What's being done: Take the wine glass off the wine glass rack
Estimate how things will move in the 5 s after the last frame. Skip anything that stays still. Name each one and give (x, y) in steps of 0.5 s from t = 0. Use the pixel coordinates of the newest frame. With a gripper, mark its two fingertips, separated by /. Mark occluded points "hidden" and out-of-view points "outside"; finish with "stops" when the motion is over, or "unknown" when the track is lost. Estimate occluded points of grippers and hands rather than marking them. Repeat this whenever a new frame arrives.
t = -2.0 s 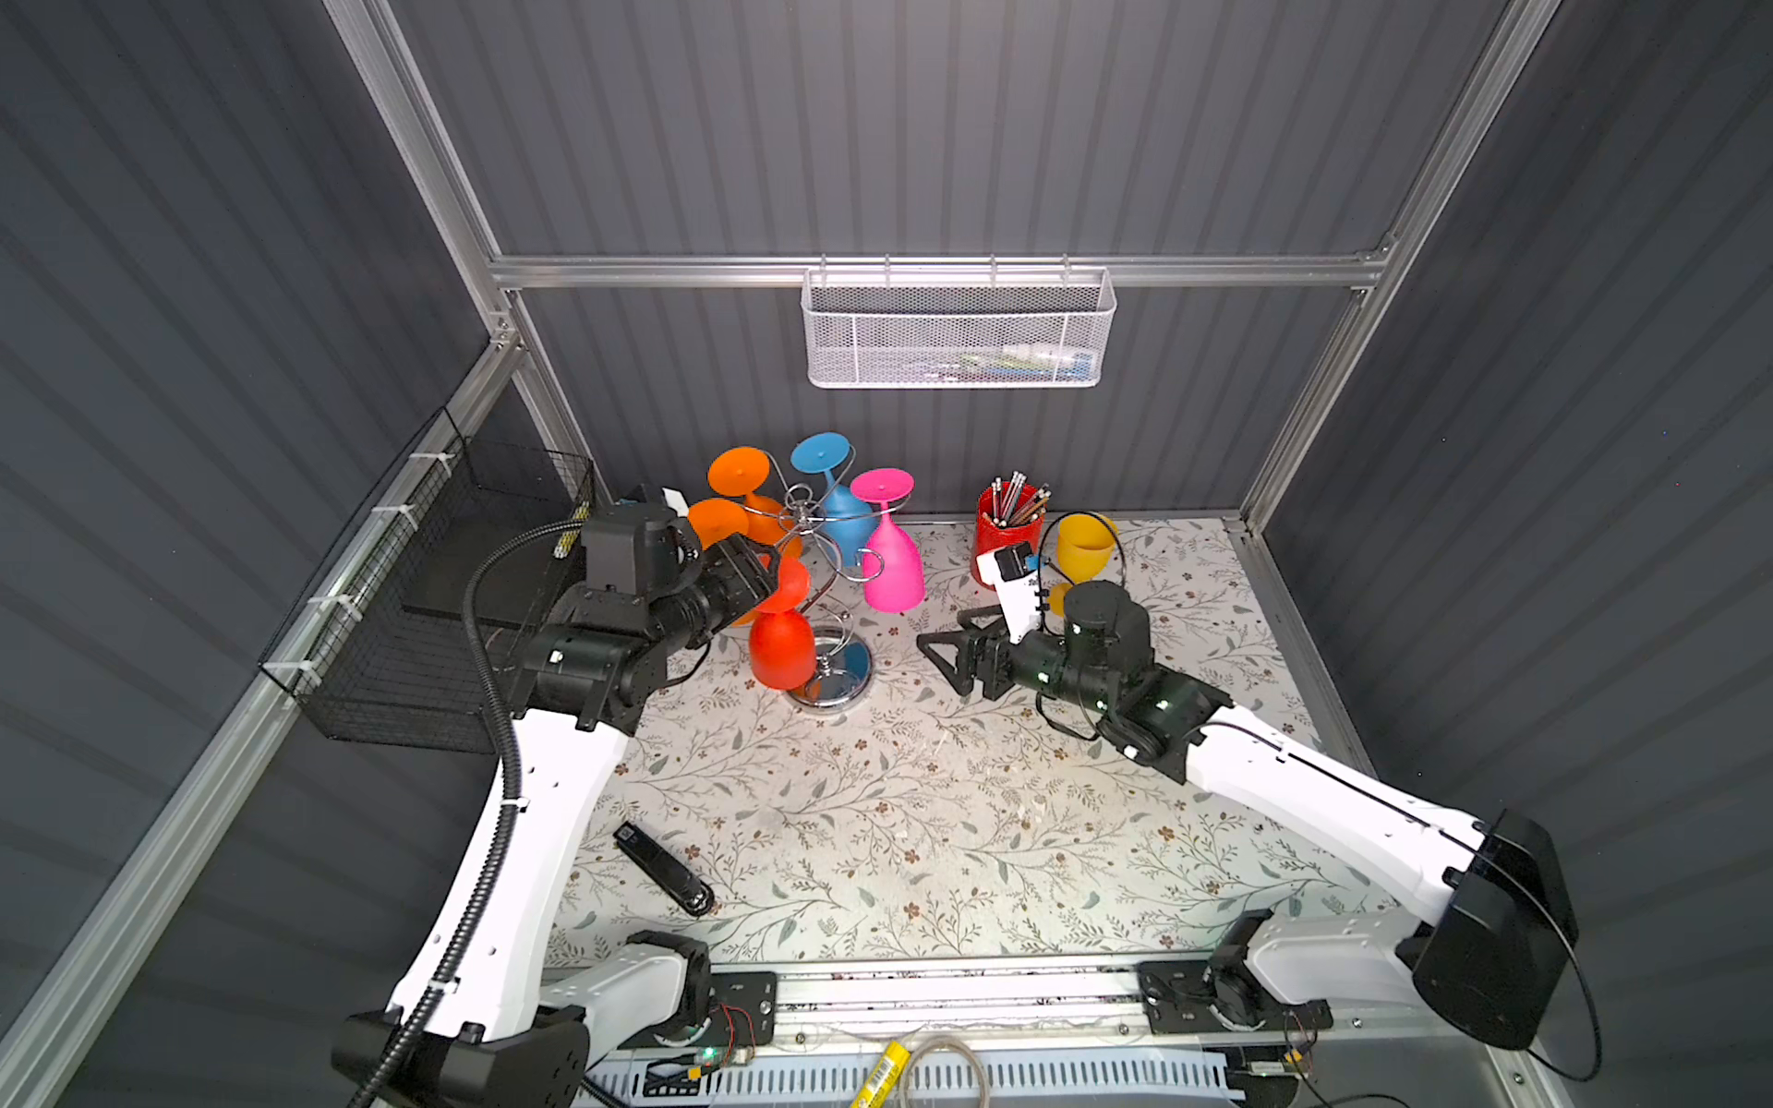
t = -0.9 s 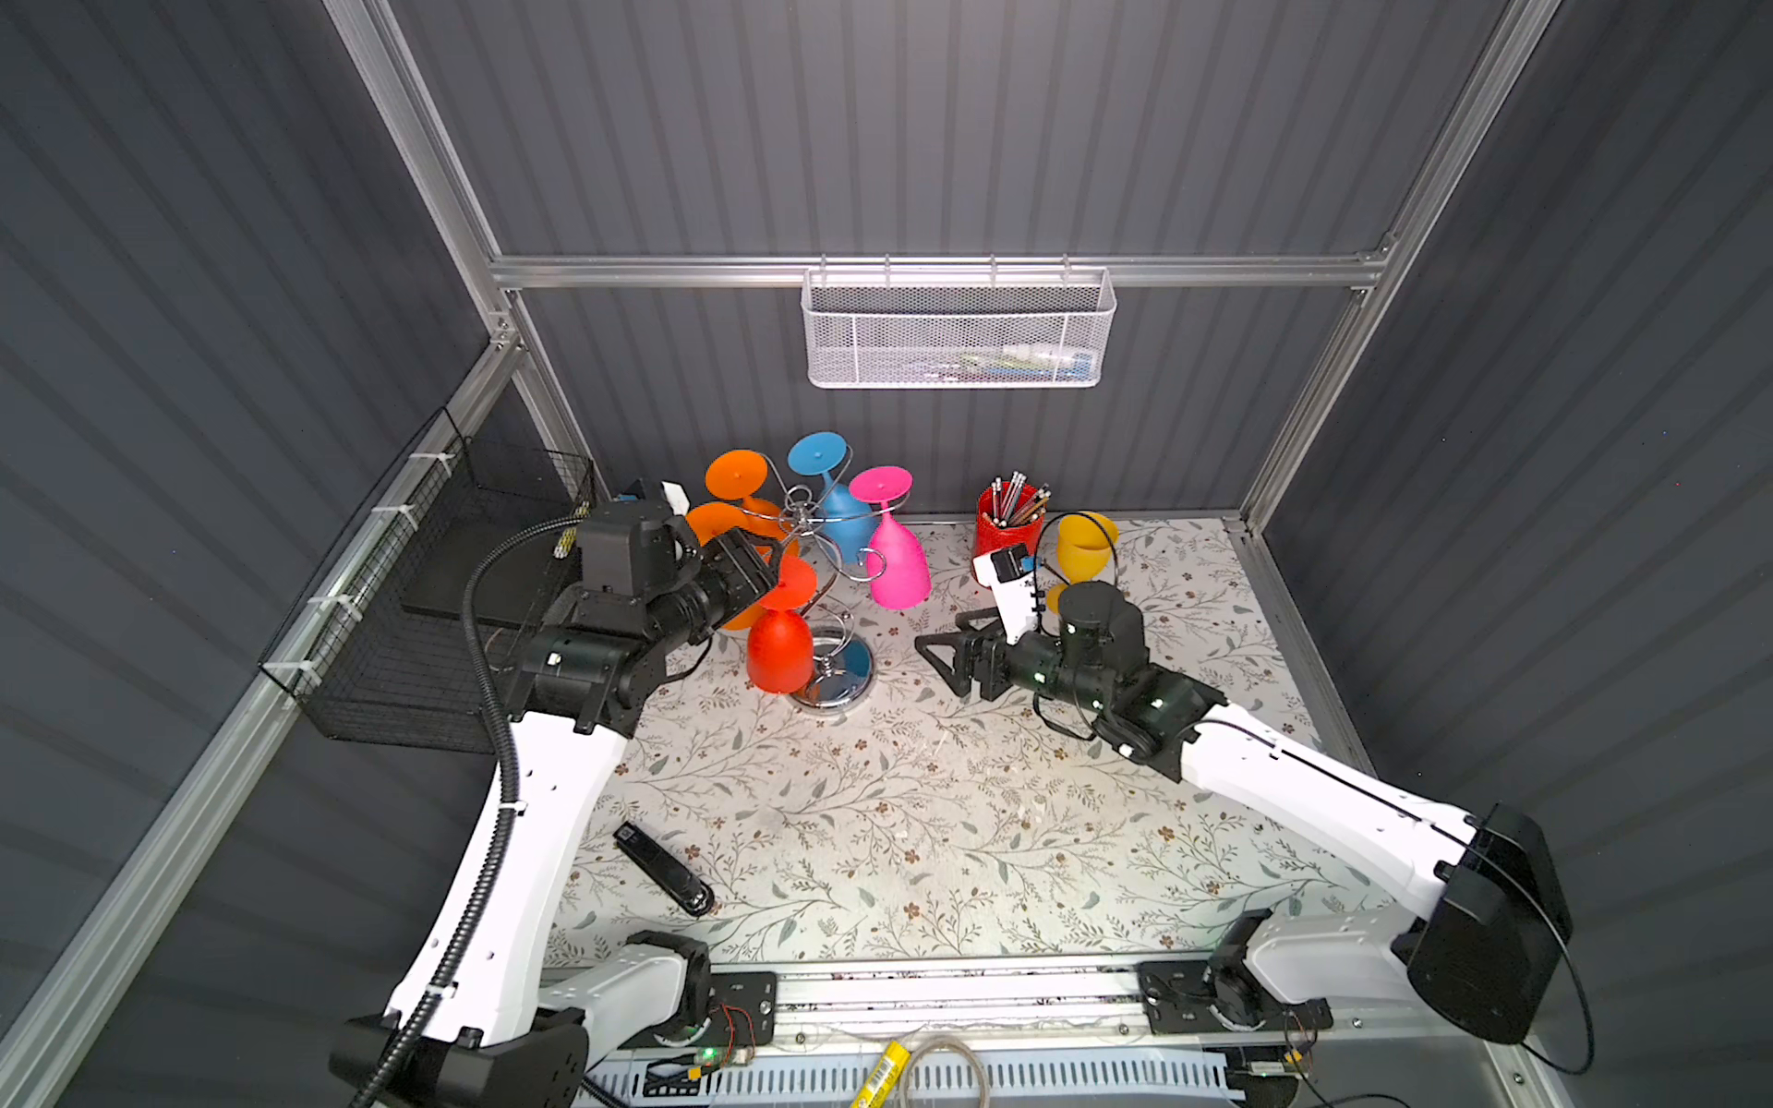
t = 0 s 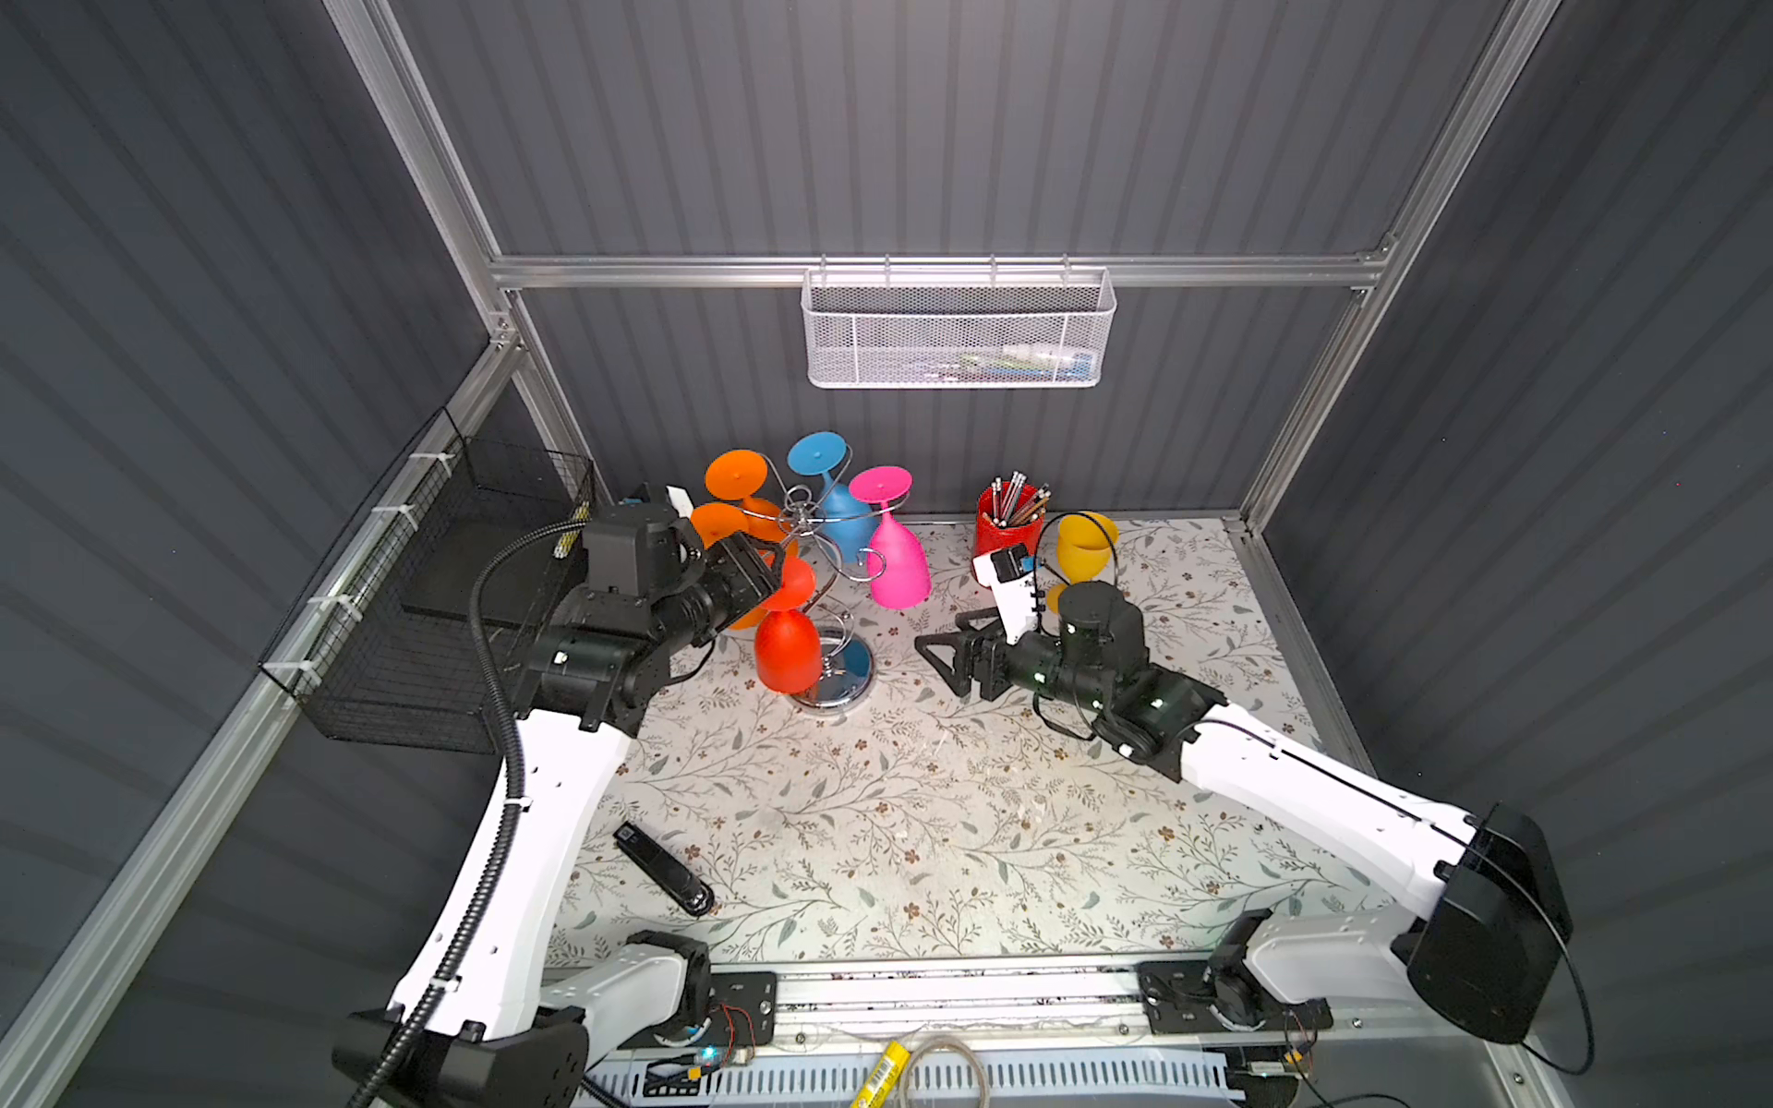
red wine glass: (787, 634) (770, 632) (765, 637) (759, 633) (755, 624) (743, 625) (731, 617) (744, 595) (775, 594) (792, 626) (812, 648)
robot's left gripper: (747, 577)/(781, 551) (759, 574)/(786, 551) (776, 578)/(797, 556) (781, 574)/(792, 561) (776, 569)/(778, 567) (765, 574)/(767, 572) (752, 556)/(754, 554) (775, 541)/(777, 539) (797, 544)/(799, 542) (814, 583)/(815, 582) (822, 609)/(824, 608)

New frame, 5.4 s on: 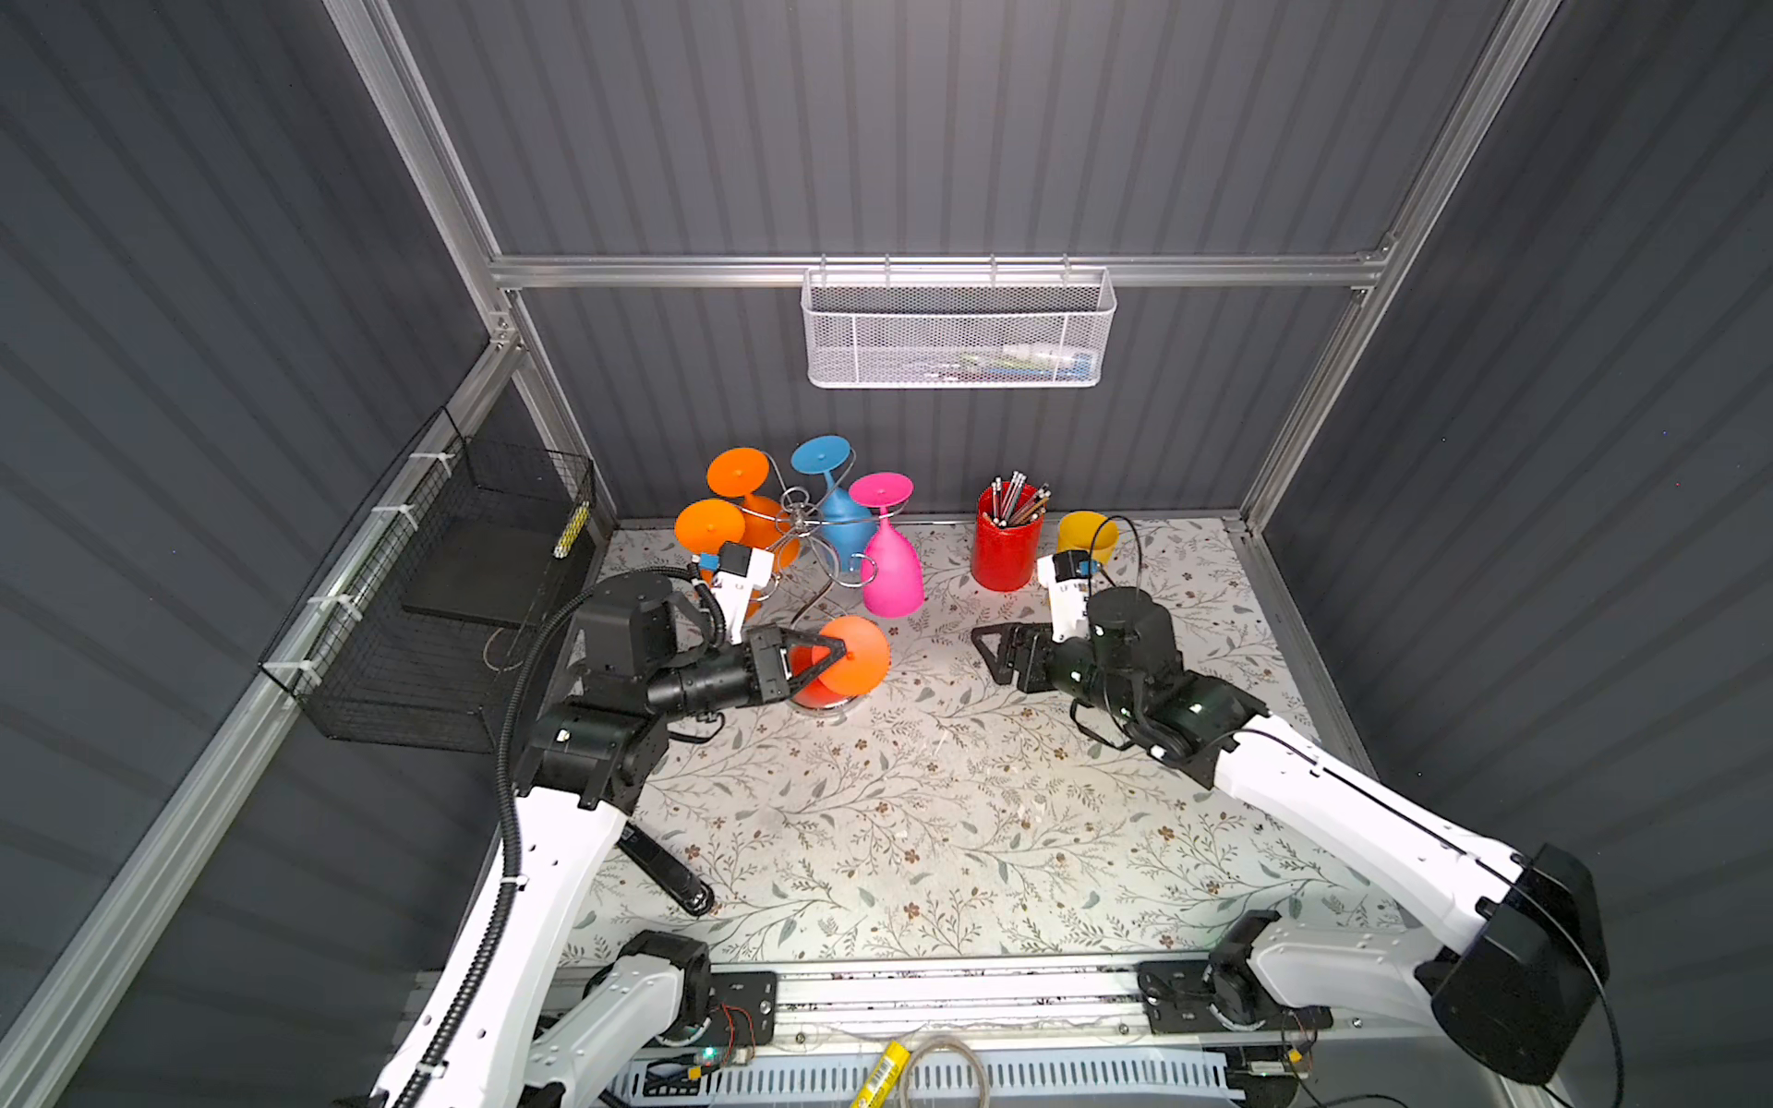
red wine glass: (828, 668) (911, 687) (1047, 729) (1065, 653) (1075, 629) (1083, 612) (1091, 620) (1096, 624) (1102, 615) (1100, 617) (1089, 626)
robot's left gripper: (843, 648)/(844, 648) (927, 690)/(928, 691) (1067, 757)/(1069, 759) (1105, 732)/(1107, 735) (1103, 722)/(1104, 725) (1108, 701)/(1109, 703) (1109, 706)/(1109, 708) (1116, 710)/(1117, 713) (1126, 695)/(1127, 697) (1132, 694)/(1133, 696) (1110, 672)/(1138, 722)
robot's right gripper: (973, 634)/(1019, 632) (1034, 630)/(1079, 643) (1114, 628)/(1152, 659) (1172, 645)/(1195, 684) (1154, 652)/(1167, 689) (1151, 649)/(1161, 686) (1151, 645)/(1160, 680) (1147, 652)/(1153, 682) (1143, 662)/(1152, 688) (1140, 672)/(1141, 675) (1143, 668)/(1144, 671)

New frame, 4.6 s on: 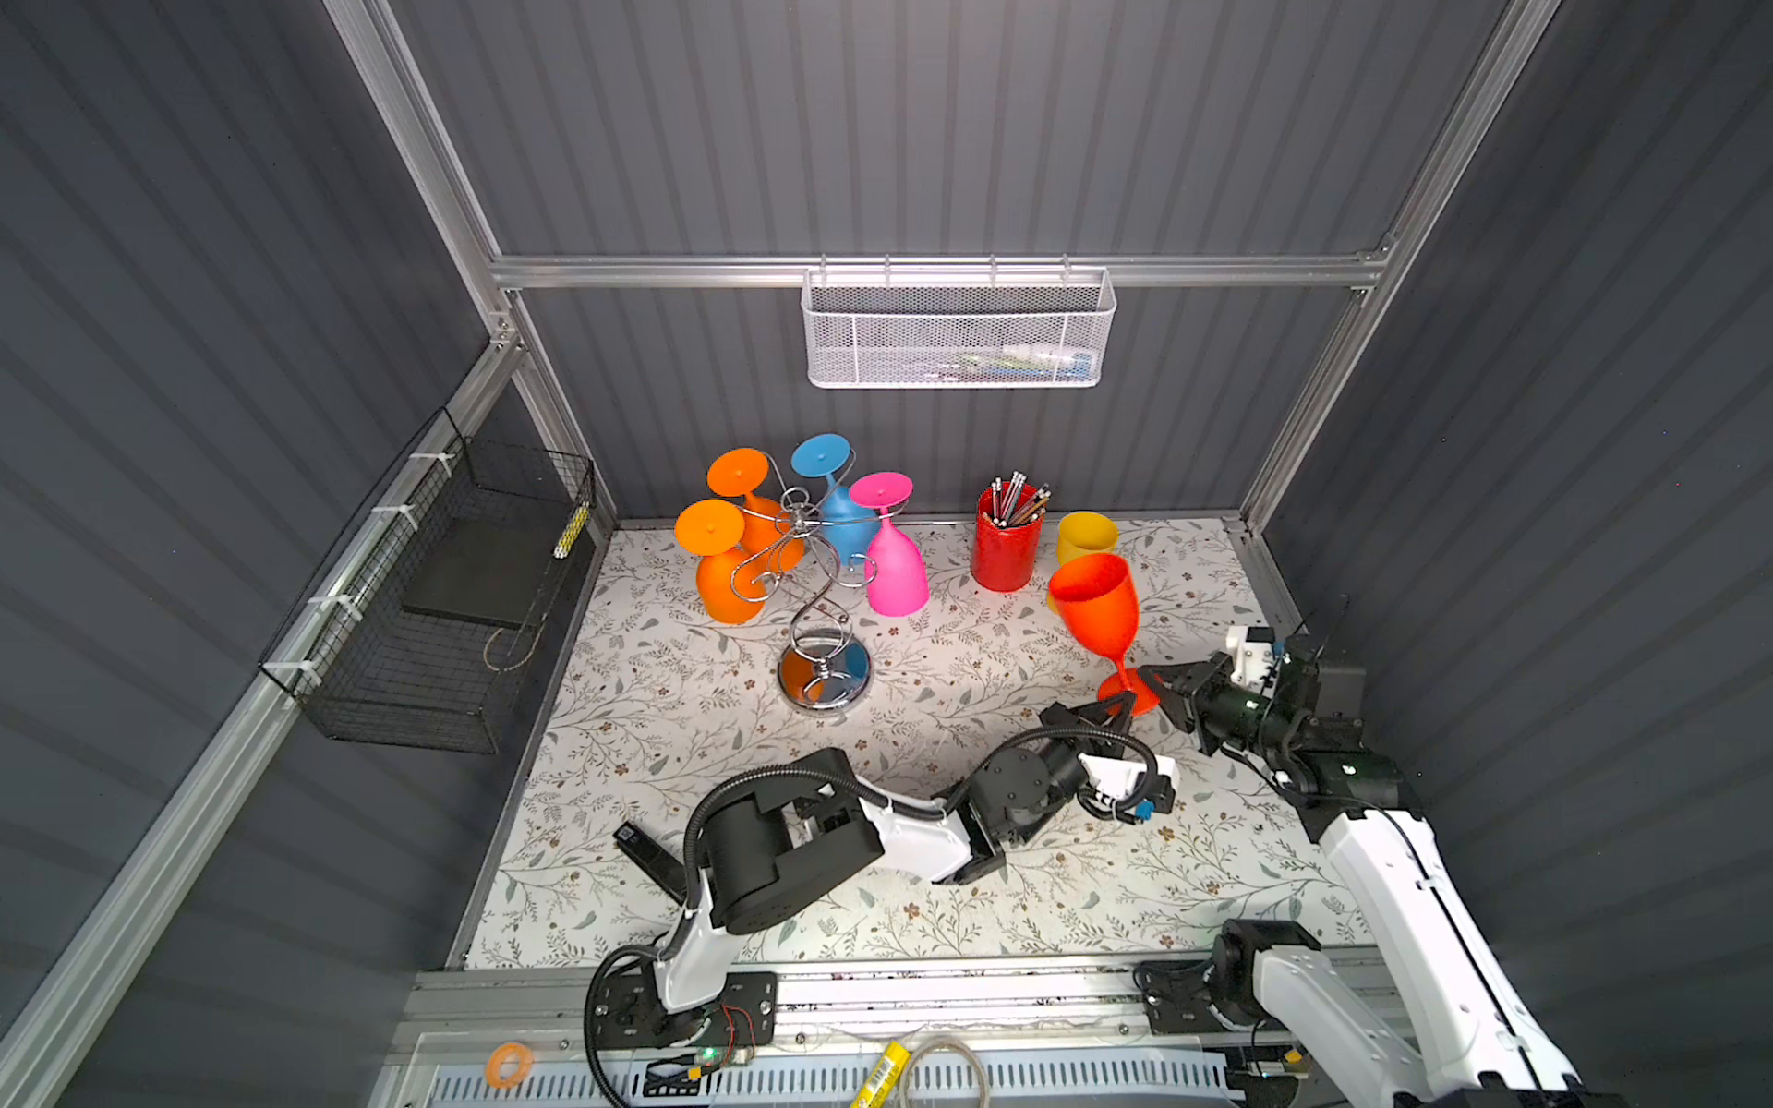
red wine glass: (1100, 618) (1090, 626) (1090, 631) (1086, 651) (1083, 654) (1086, 656) (1079, 656) (1065, 642) (1050, 620) hidden hidden
robot's left gripper: (1131, 694)/(1133, 697) (1101, 678)/(1132, 731) (1049, 667)/(1092, 732) (1003, 639)/(1049, 698) (1016, 623)/(1057, 670) (1053, 657)/(1074, 686) (1067, 669)/(1068, 670) (1063, 650)/(1064, 651) (1040, 622)/(1041, 623) (1037, 610)/(1038, 611) (1010, 581)/(1011, 582)
robot's right gripper: (1140, 672)/(1141, 675) (1146, 667)/(1146, 669) (1151, 665)/(1152, 667) (1148, 676)/(1149, 678) (1150, 674)/(1151, 676) (1149, 675)/(1150, 677) (1145, 676)/(1146, 678) (1139, 665)/(1158, 688) (1150, 665)/(1185, 697) (1149, 667)/(1187, 698) (1117, 677)/(1163, 697)

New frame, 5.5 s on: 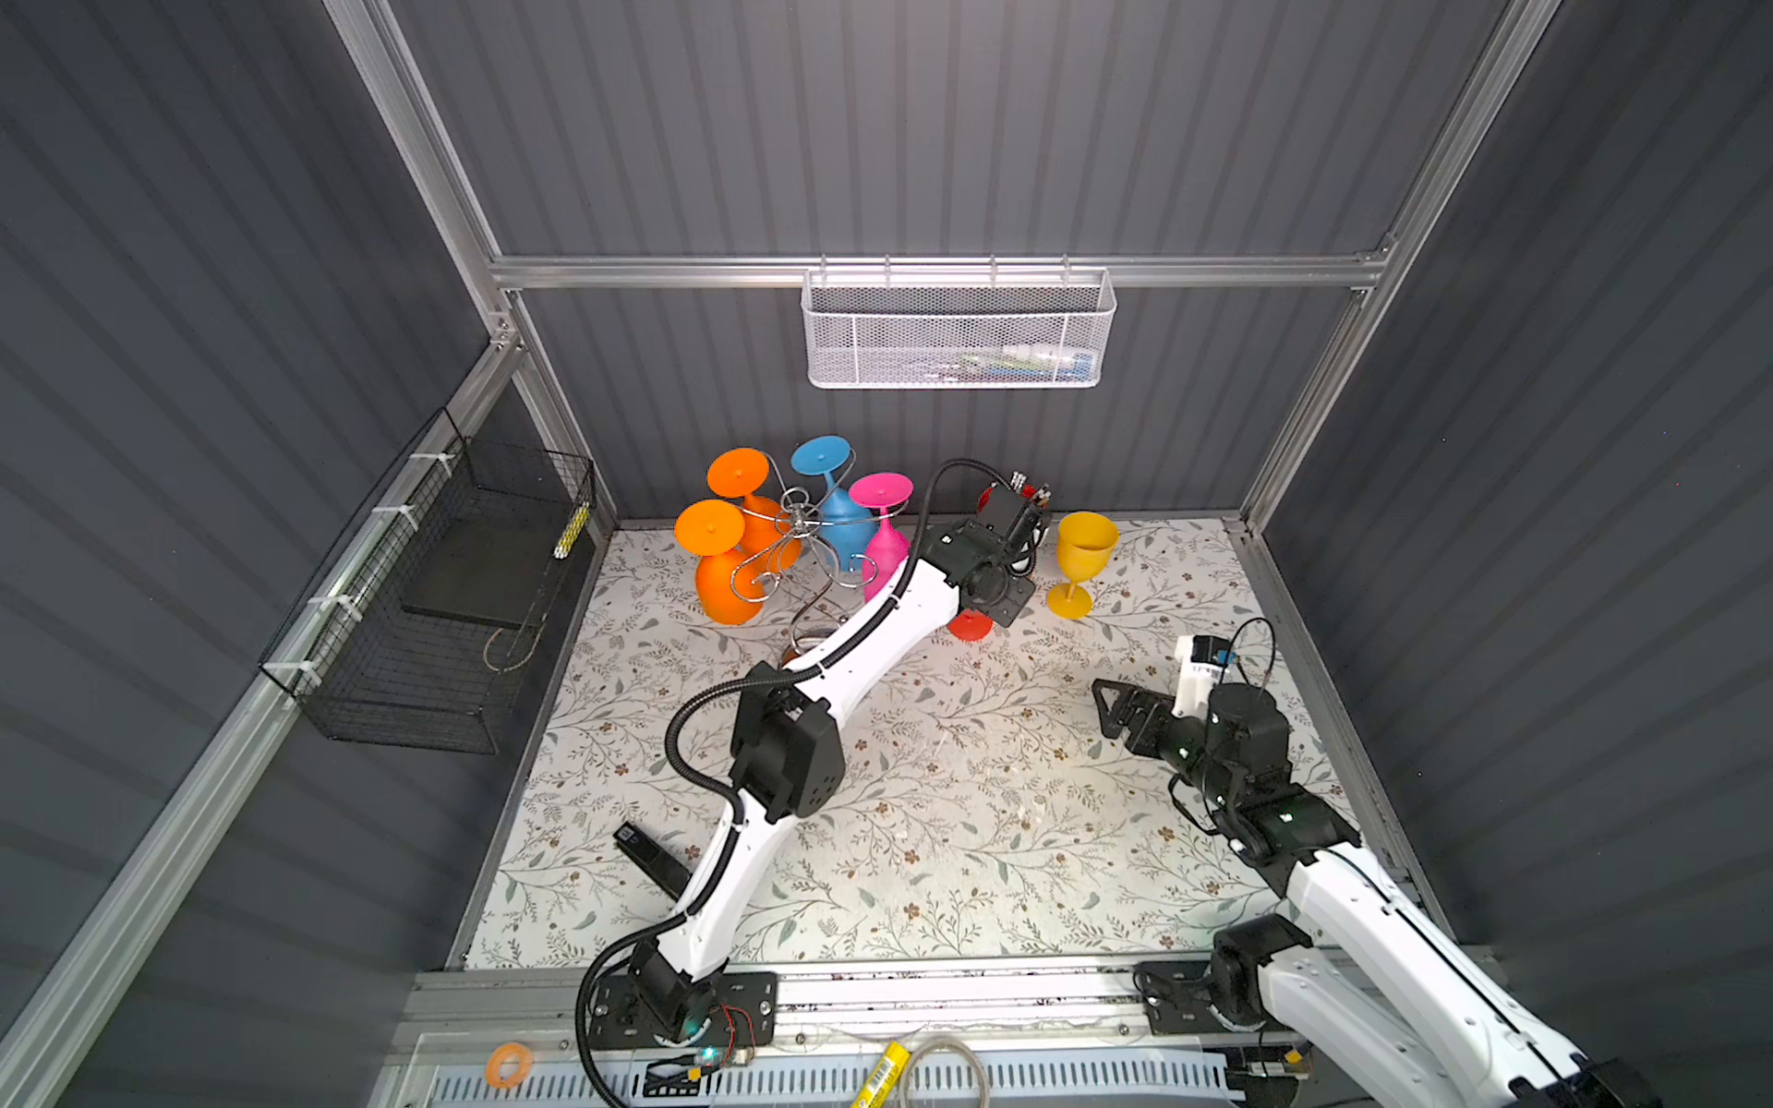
robot's left gripper: (1000, 590)/(1001, 591) (990, 581)/(1011, 596) (975, 558)/(1024, 590) (986, 535)/(1046, 576) (994, 535)/(1057, 579) (993, 538)/(1061, 584) (994, 547)/(1067, 598) (916, 538)/(999, 580) (807, 527)/(897, 557) (756, 542)/(847, 568) (740, 569)/(831, 601)
robot's right gripper: (1096, 683)/(1148, 696) (1097, 683)/(1150, 696) (1094, 683)/(1152, 697) (1095, 683)/(1152, 697) (1102, 676)/(1160, 691) (1113, 676)/(1170, 688) (1114, 677)/(1172, 688) (1081, 684)/(1135, 684) (1022, 662)/(1075, 653) (939, 545)/(981, 554) (903, 509)/(922, 529)

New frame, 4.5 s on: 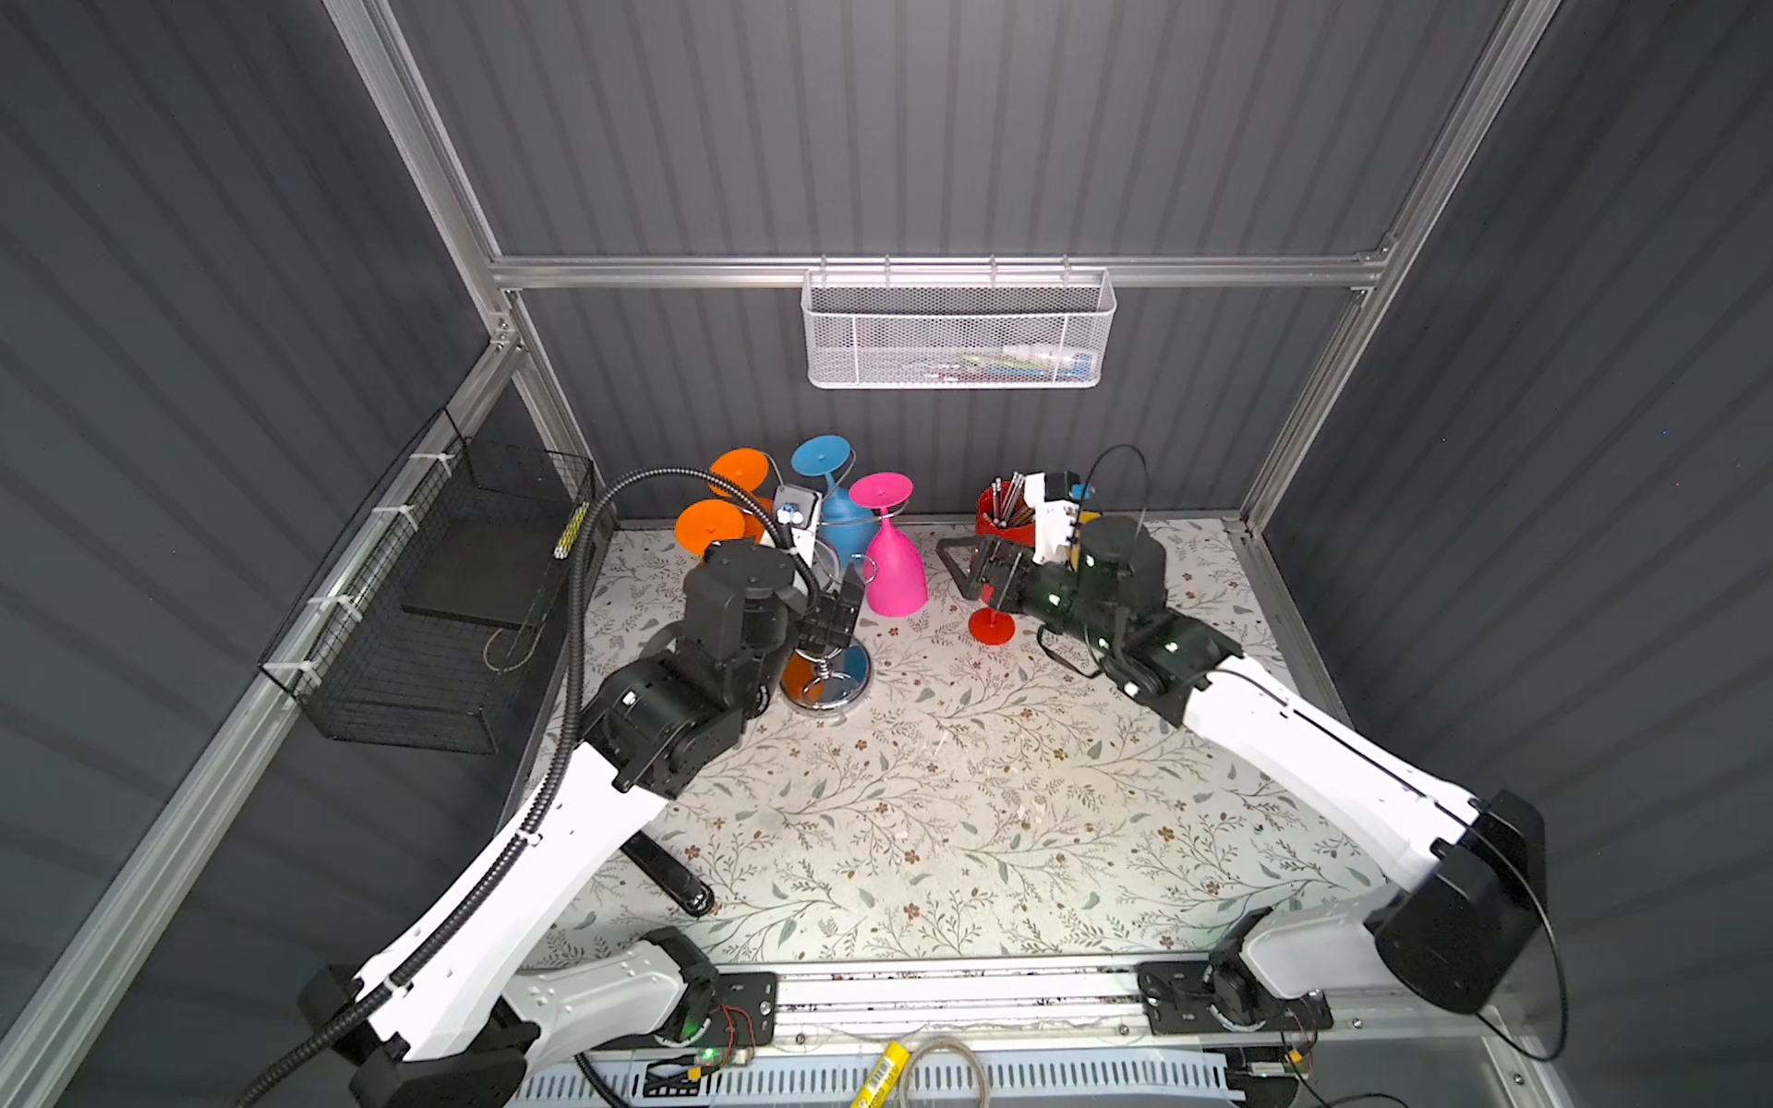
robot's left gripper: (756, 542)/(847, 568) (740, 569)/(831, 601) (753, 572)/(842, 608) stops
robot's right gripper: (939, 545)/(981, 554) (903, 509)/(922, 529) (916, 491)/(931, 511) (908, 467)/(920, 483) (893, 472)/(902, 483) (894, 472)/(896, 474) (895, 471)/(897, 473) (911, 464)/(912, 466) (904, 483)/(905, 485) (882, 489)/(884, 491) (863, 485)/(865, 487)

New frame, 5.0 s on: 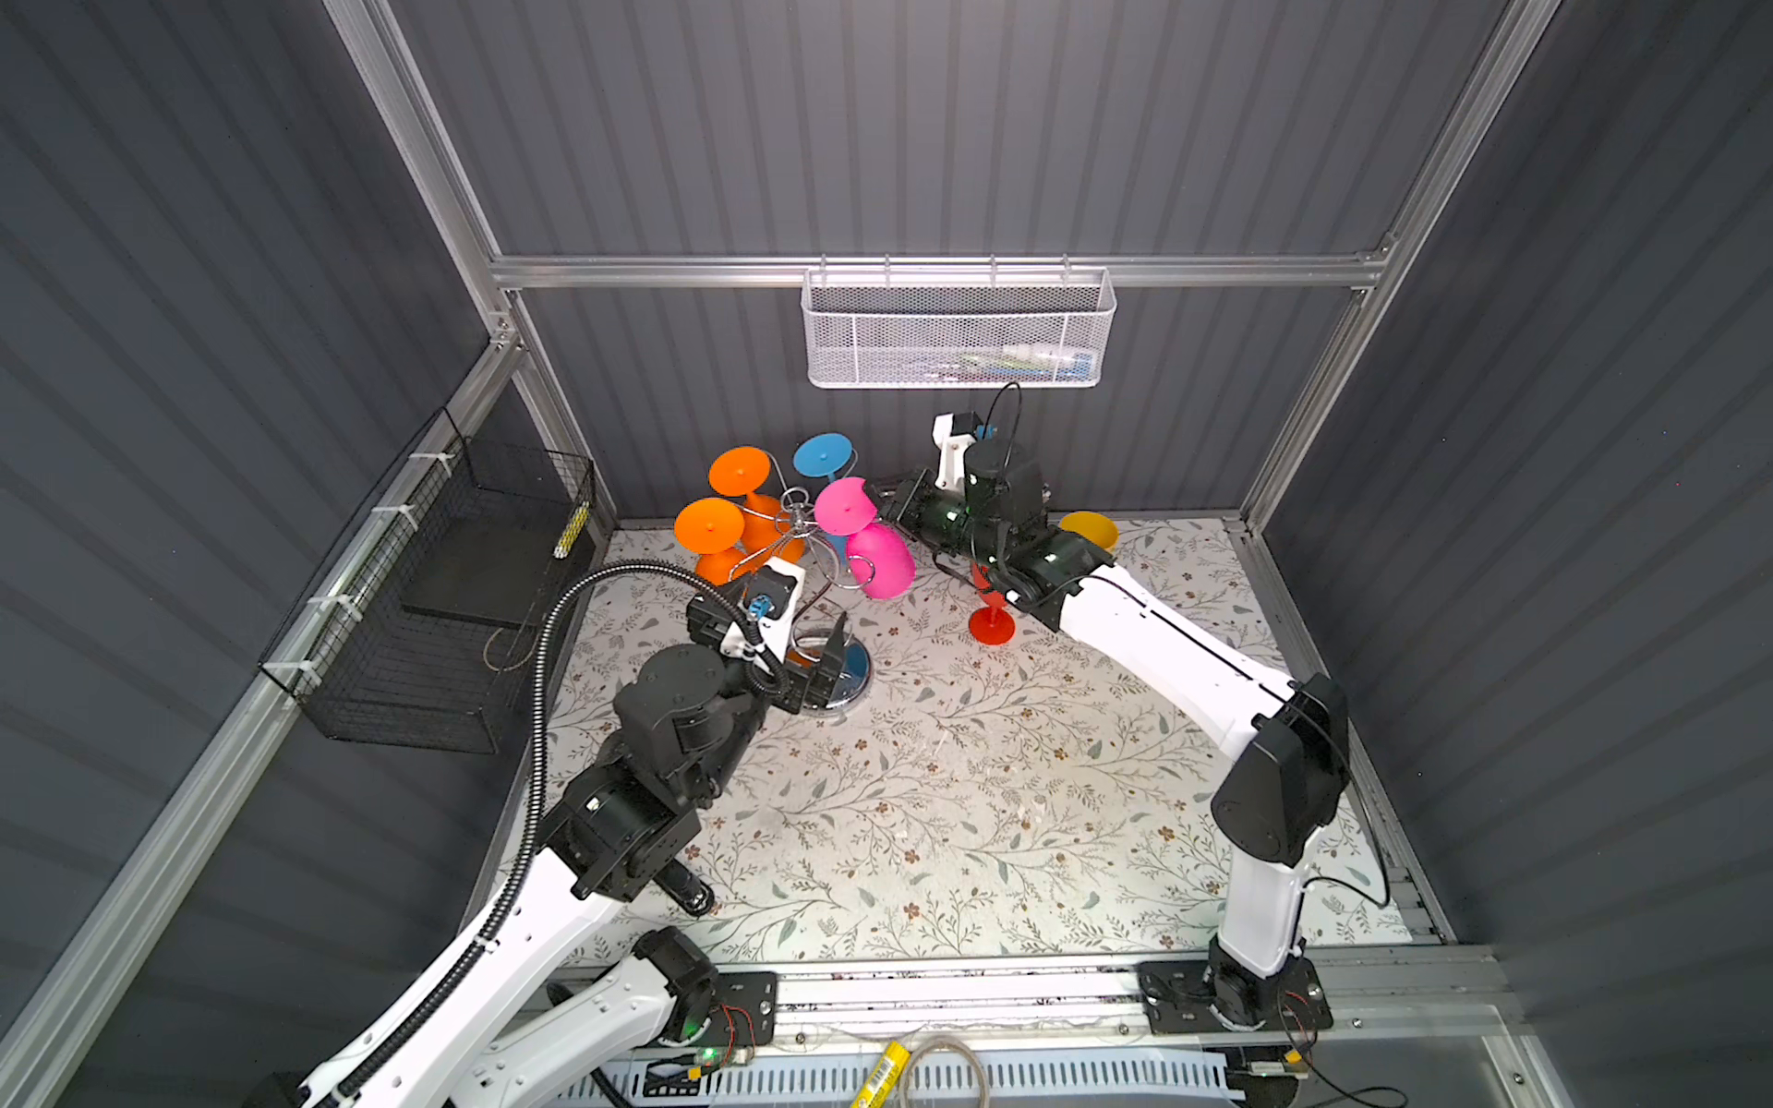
pink wine glass: (873, 546) (885, 524) (906, 501) (964, 510) (1000, 551) (1022, 596) (989, 623) (978, 637) (990, 649) stops
robot's left gripper: (752, 577)/(840, 615) (753, 577)/(840, 615) (753, 577)/(841, 615) (757, 578)/(844, 617) (761, 579)/(847, 618) (763, 576)/(851, 607) (764, 640)/(838, 638) (821, 658)/(884, 667) (902, 638)/(950, 696) (987, 653)/(1006, 708) (996, 632)/(1006, 668)
robot's right gripper: (863, 485)/(865, 487) (870, 464)/(872, 466) (907, 440)/(909, 441) (968, 448)/(970, 450) (1000, 497)/(1002, 498) (1021, 574)/(1023, 574) (979, 631)/(981, 629) (962, 647)/(964, 645) (975, 616)/(977, 616) (1004, 587)/(1005, 589) (1006, 588)/(1006, 589)

